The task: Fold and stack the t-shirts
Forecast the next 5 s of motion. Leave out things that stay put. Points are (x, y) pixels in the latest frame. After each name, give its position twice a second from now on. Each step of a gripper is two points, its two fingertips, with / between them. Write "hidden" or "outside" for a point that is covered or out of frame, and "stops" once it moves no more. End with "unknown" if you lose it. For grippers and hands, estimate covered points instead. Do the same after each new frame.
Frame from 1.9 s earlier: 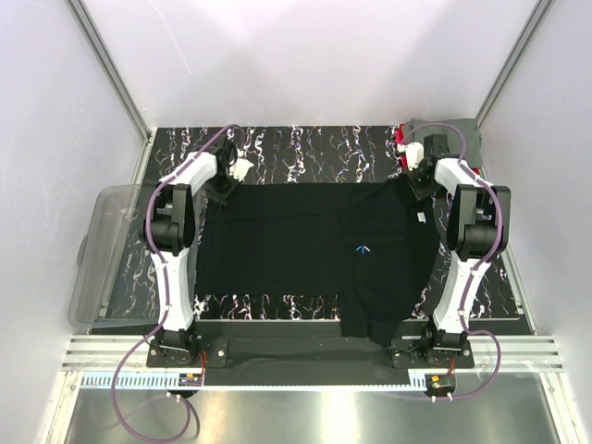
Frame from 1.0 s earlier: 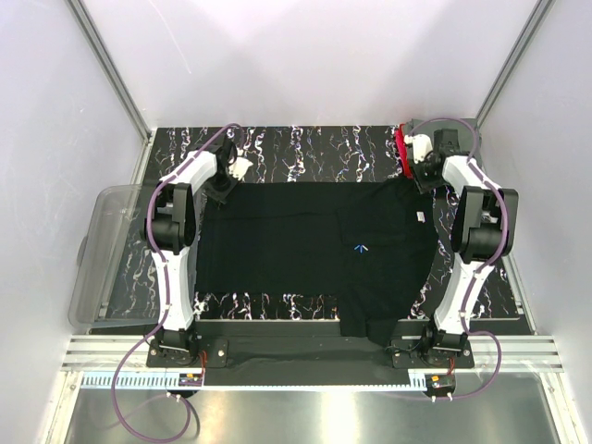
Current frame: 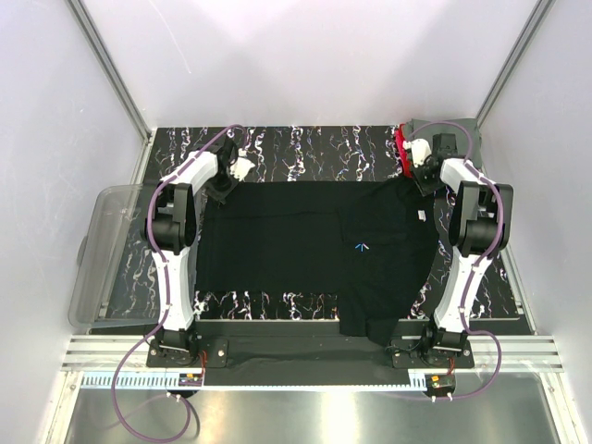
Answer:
left gripper: (216, 203)/(220, 205) (259, 202)/(266, 205) (311, 208)/(323, 213) (336, 227)/(346, 232) (345, 235)/(354, 239) (338, 241)/(343, 244) (338, 234)/(344, 237) (340, 226)/(347, 229) (337, 228)/(342, 231) stops
right gripper: (419, 192)/(426, 196) (417, 185)/(424, 188) (409, 179)/(416, 183) (407, 183)/(413, 186) (406, 184)/(413, 187) (406, 181)/(412, 184) (408, 182)/(414, 184) (406, 199)/(412, 202) (399, 228)/(406, 231) (397, 240)/(402, 243) (398, 242)/(402, 245)

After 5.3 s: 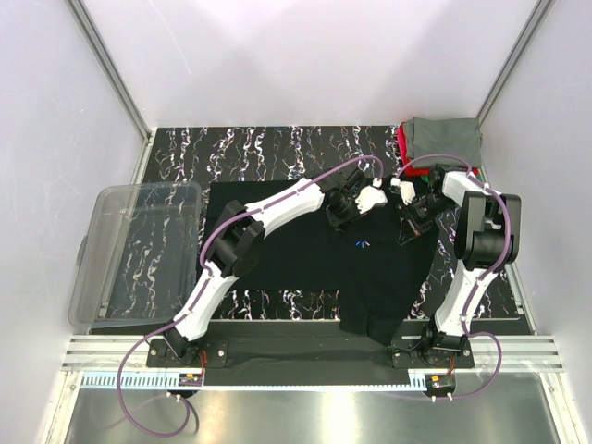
left gripper: (336, 228)/(340, 231) (330, 225)/(334, 228) (326, 220)/(331, 223) (322, 215)/(328, 218) (316, 195)/(325, 199) (322, 200)/(335, 205) (334, 234)/(347, 241) (332, 242)/(342, 248) (334, 234)/(345, 241) (336, 231)/(344, 237) (328, 235)/(338, 242)
right gripper: (400, 242)/(403, 245) (401, 241)/(405, 243) (400, 232)/(405, 235) (398, 223)/(404, 226) (402, 206)/(408, 209) (405, 192)/(411, 194) (404, 189)/(411, 191) stops

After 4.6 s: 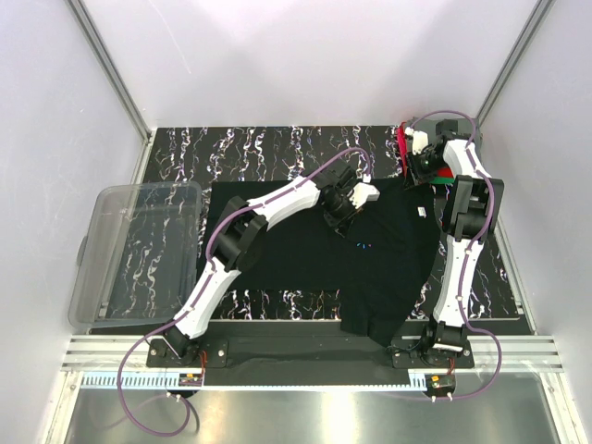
left gripper: (336, 231)/(344, 237) (327, 236)/(337, 243) (278, 211)/(289, 218) (223, 200)/(235, 207) (226, 191)/(238, 197) (227, 192)/(232, 196) (222, 191)/(227, 194) (220, 189)/(224, 192) (212, 200)/(223, 205) (209, 224)/(221, 231) (209, 231)/(220, 238)
right gripper: (404, 187)/(411, 189) (404, 187)/(411, 189) (423, 183)/(432, 188) (425, 203)/(434, 209) (416, 193)/(425, 197) (411, 185)/(416, 188) (401, 178)/(405, 181) (396, 174)/(400, 177) (403, 213)/(412, 219) (407, 265)/(417, 272) (407, 286)/(416, 294)

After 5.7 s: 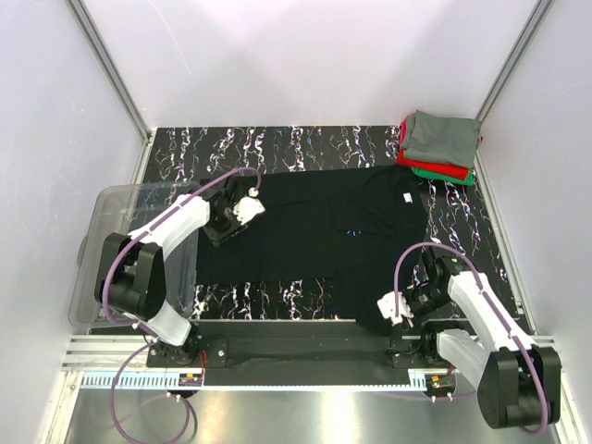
left gripper: (209, 241)/(217, 247) (208, 238)/(216, 244) (207, 234)/(216, 240) (207, 228)/(216, 235) (203, 235)/(209, 244) (199, 244)/(202, 255) (199, 262)/(201, 272) (201, 277)/(202, 285) (202, 284)/(204, 290) (204, 288)/(206, 293) (207, 293)/(209, 297)
right gripper: (407, 314)/(413, 323) (402, 311)/(408, 320) (398, 310)/(403, 318) (396, 311)/(400, 317) (397, 307)/(401, 311) (399, 302)/(402, 305) (401, 292)/(405, 296) (405, 279)/(409, 283) (410, 271)/(414, 275) (411, 267)/(414, 271) (411, 264)/(415, 268)

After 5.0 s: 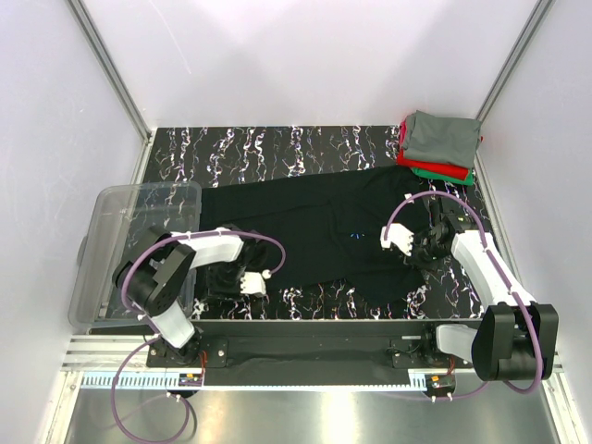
black t-shirt: (321, 236) (320, 234) (320, 227) (322, 220) (322, 217) (320, 213) stops
left gripper: (207, 293)/(209, 297) (209, 290)/(211, 294) (210, 267)/(212, 271) (207, 247)/(210, 250) (204, 237)/(207, 241) (209, 230)/(212, 233) (215, 221)/(219, 224) (218, 207)/(222, 210) (219, 222)/(226, 228) (216, 244)/(225, 251) (214, 247)/(222, 254)
right gripper: (411, 265)/(414, 268) (421, 254)/(424, 258) (426, 241)/(430, 245) (428, 235)/(432, 239) (425, 230)/(428, 234) (421, 204)/(425, 206) (416, 182)/(419, 185) (403, 168)/(410, 172) (399, 199)/(411, 200) (405, 232)/(418, 229) (410, 240)/(424, 236)

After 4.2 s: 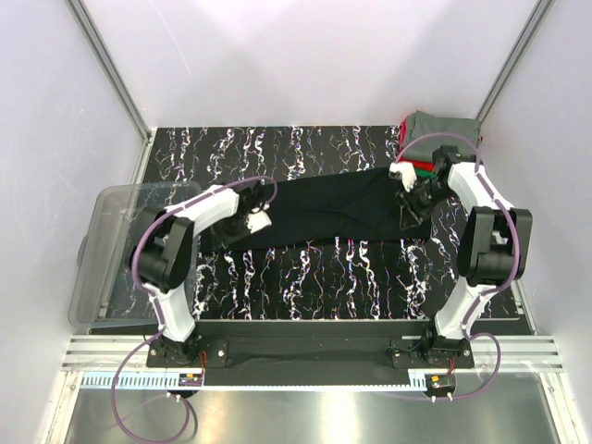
left gripper: (217, 242)/(227, 249) (215, 245)/(224, 252) (214, 243)/(222, 251) (215, 236)/(223, 242) (221, 237)/(229, 243) (227, 238)/(235, 243) stops
right gripper: (401, 228)/(414, 226) (407, 236)/(421, 233) (413, 232)/(427, 229) (416, 215)/(429, 213) (400, 215)/(413, 215) (386, 216)/(399, 216) (384, 212)/(394, 213) (382, 209)/(390, 210) (367, 184)/(372, 187) (355, 171)/(365, 175) (356, 189)/(370, 193)

